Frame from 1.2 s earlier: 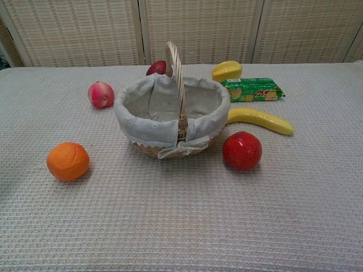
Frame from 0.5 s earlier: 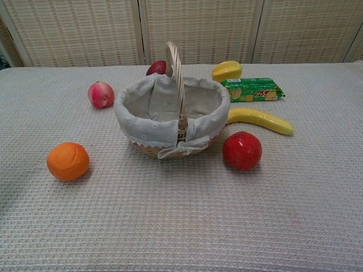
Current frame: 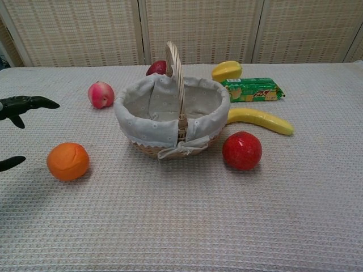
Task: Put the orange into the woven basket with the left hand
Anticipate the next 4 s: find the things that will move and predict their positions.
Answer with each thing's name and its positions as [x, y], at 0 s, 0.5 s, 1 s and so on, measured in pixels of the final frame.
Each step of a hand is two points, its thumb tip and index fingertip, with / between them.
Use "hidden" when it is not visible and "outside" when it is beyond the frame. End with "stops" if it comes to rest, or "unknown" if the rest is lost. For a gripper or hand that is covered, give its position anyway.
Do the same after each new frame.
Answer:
orange: [68, 162] [71, 164] [71, 163] [54, 105] [81, 72] [121, 77] [142, 100] [154, 124] [156, 128]
five-fingered robot hand: [25, 158]/[59, 106] [67, 177]/[99, 133] [75, 182]/[99, 149] [64, 124]/[80, 100] [93, 91]/[107, 66] [133, 95]/[146, 69] [142, 102]/[158, 61] [119, 100]/[136, 51] [33, 115]/[56, 74]

